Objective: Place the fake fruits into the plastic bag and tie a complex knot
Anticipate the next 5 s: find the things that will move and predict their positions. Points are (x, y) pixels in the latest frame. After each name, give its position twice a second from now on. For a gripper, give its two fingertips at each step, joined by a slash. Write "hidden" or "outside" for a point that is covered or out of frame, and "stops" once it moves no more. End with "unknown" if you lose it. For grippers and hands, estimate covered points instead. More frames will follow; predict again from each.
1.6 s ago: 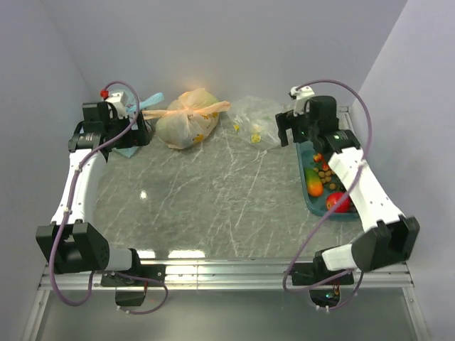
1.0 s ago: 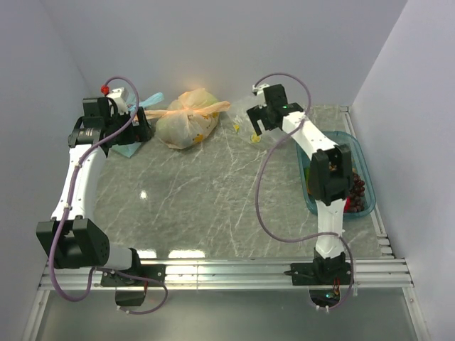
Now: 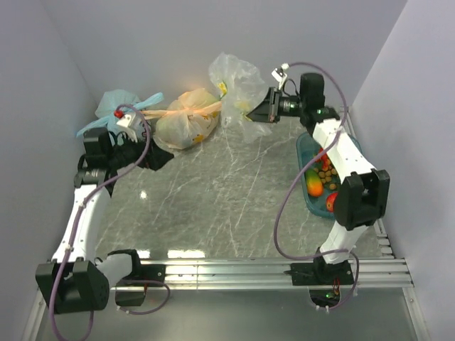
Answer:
clear plastic bag with lemon print: (238, 97) (230, 112) (222, 128) (224, 129) (220, 131) (216, 135) (213, 142) (215, 144) (214, 150) (213, 163) (208, 164)
robot's left gripper: (156, 148)/(173, 155) (187, 152)/(200, 170) (205, 155)/(207, 158) (176, 157)/(189, 167) (202, 158)/(209, 158) (146, 167)/(146, 167) (142, 153)/(156, 158) (195, 165)/(210, 170) (209, 170)/(209, 170) (188, 193)/(188, 193) (228, 165)/(228, 165)
robot's right gripper: (244, 119)/(244, 119) (232, 138)/(232, 138) (228, 148)/(228, 148) (235, 143)/(235, 143) (228, 150)/(228, 150) (245, 137)/(245, 137) (239, 143)/(239, 143) (238, 141)/(238, 141) (241, 138)/(241, 138) (250, 140)/(250, 140) (234, 141)/(246, 147)

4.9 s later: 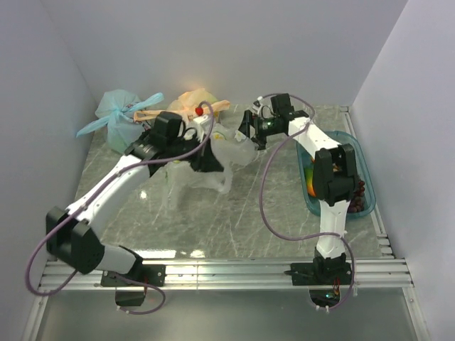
clear plastic bag with lemon print: (208, 166) (214, 153) (220, 140) (226, 146) (228, 150) (227, 160) (218, 168) (218, 167) (218, 166) (218, 162) (217, 160)
robot's left gripper: (223, 169)/(223, 169) (230, 163)/(230, 163) (212, 146)/(212, 146) (235, 133)/(235, 133) (239, 134)/(239, 133) (176, 111)/(193, 103) (186, 138)/(205, 149) (199, 157)/(209, 162) (191, 153)/(212, 160) (200, 162)/(200, 162) (200, 169)/(200, 169)
robot's right gripper: (232, 142)/(243, 150) (275, 127)/(292, 125) (274, 133)/(288, 126) (249, 160)/(263, 141) (238, 132)/(239, 131) (234, 131)/(234, 131) (231, 133)/(231, 133) (227, 138)/(227, 138) (227, 134)/(227, 134) (231, 125)/(235, 128) (252, 138)/(266, 135)

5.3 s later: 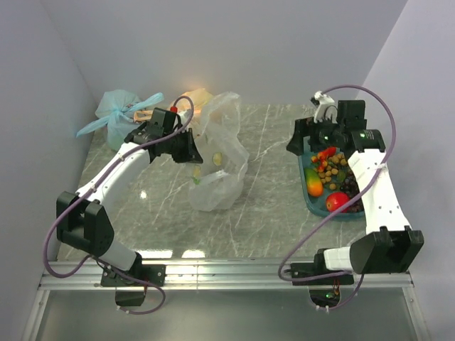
clear plastic bag with lemon print: (218, 153) (218, 151) (217, 151) (217, 151) (220, 152) (226, 156) (229, 156) stops
green and orange mango: (314, 183) (314, 183) (314, 181) (316, 173) (287, 141) (242, 138) (230, 166) (235, 181) stops
robot's left gripper: (202, 161)/(202, 161) (203, 158)/(203, 158) (203, 159)/(203, 159) (203, 160)/(203, 160) (206, 160)/(206, 160) (212, 160)/(212, 160) (210, 157)/(210, 157) (211, 157)/(211, 157) (210, 157)/(210, 157) (215, 160)/(215, 160) (213, 161)/(213, 161)
robot's right gripper: (288, 147)/(308, 143) (312, 175)/(327, 174) (308, 189)/(325, 189) (308, 187)/(322, 187) (289, 138)/(303, 133) (226, 153)/(237, 145) (228, 179)/(238, 170) (222, 167)/(235, 154) (279, 153)/(295, 136) (333, 207)/(352, 198) (328, 207)/(347, 204)

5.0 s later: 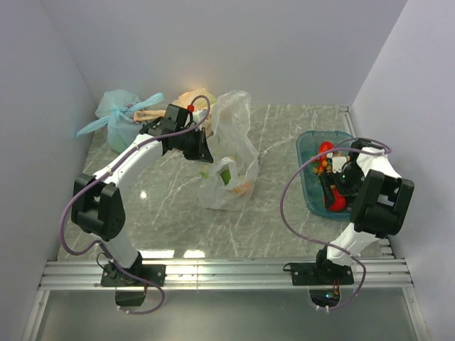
round red apple: (334, 200) (336, 181) (323, 144) (236, 137) (227, 168) (216, 177) (212, 180) (212, 180) (211, 179) (211, 178) (215, 180)
red-orange pear: (326, 151) (326, 151) (326, 151) hidden (326, 151) (326, 151) (326, 151) (326, 151) (326, 151) (324, 147) (285, 111)
robot's left gripper: (213, 161)/(213, 161) (213, 161)/(213, 161) (213, 161)/(213, 161) (212, 160)/(212, 160) (210, 158)/(210, 158) (210, 157)/(210, 157) (209, 157)/(209, 157) (208, 157)/(208, 157) (207, 159)/(207, 159) (207, 157)/(207, 157) (207, 151)/(207, 151)
robot's right gripper: (327, 207)/(347, 204) (326, 195)/(343, 193) (315, 155)/(331, 149) (233, 152)/(243, 139) (225, 178)/(236, 167) (229, 161)/(241, 143) (313, 149)/(333, 148) (321, 146)/(340, 150) (316, 149)/(333, 152) (317, 148)/(330, 150) (267, 114)/(279, 108)

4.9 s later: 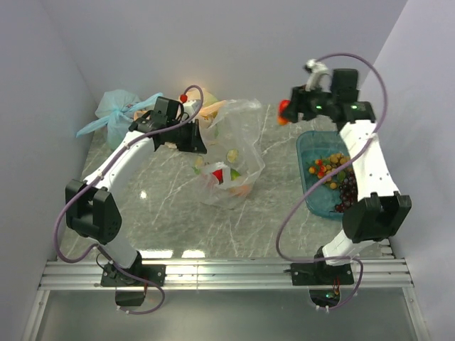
red-orange pear: (286, 112) (278, 111) (263, 111) (231, 152) (213, 181) (208, 191) stops
red cherry sprig with leaves: (319, 168) (319, 168) (319, 168) hidden hidden (319, 168) (319, 168) (319, 168) (314, 156) (301, 109) (224, 135)
robot's right gripper: (281, 114)/(294, 109) (258, 120)/(271, 112) (267, 104)/(281, 92) (225, 154)/(234, 142) (213, 179)/(224, 164) (272, 117)/(293, 101) (311, 165)/(331, 156) (313, 173)/(326, 163) (319, 161)/(324, 158) (304, 116)/(309, 111) (226, 144)/(229, 138)

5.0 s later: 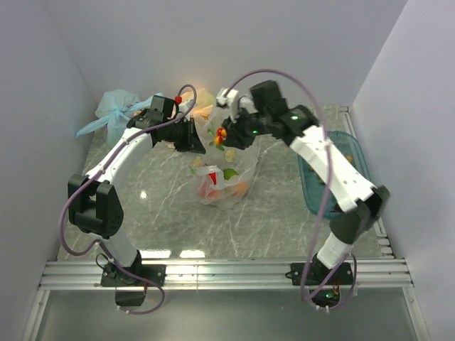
red cherry sprig with leaves: (218, 137) (232, 160) stops
yellow-brown longan bunch: (334, 171) (334, 171) (334, 171) (334, 171) (333, 171) (320, 164) (311, 132) (251, 102) (218, 125) (224, 148) (225, 151)
single small yellow-orange fruit: (311, 168) hidden hidden (311, 168) (311, 168) (305, 161) (304, 161) (304, 161) (304, 161) hidden hidden
robot's right gripper: (226, 144)/(229, 138) (220, 160)/(230, 144) (264, 134)/(283, 117) (331, 154)/(354, 156) (325, 167)/(345, 169) (326, 163)/(326, 163) (330, 135)/(330, 135) (260, 96)/(260, 96) (221, 121)/(221, 120) (223, 139)/(224, 138) (218, 151)/(229, 136)

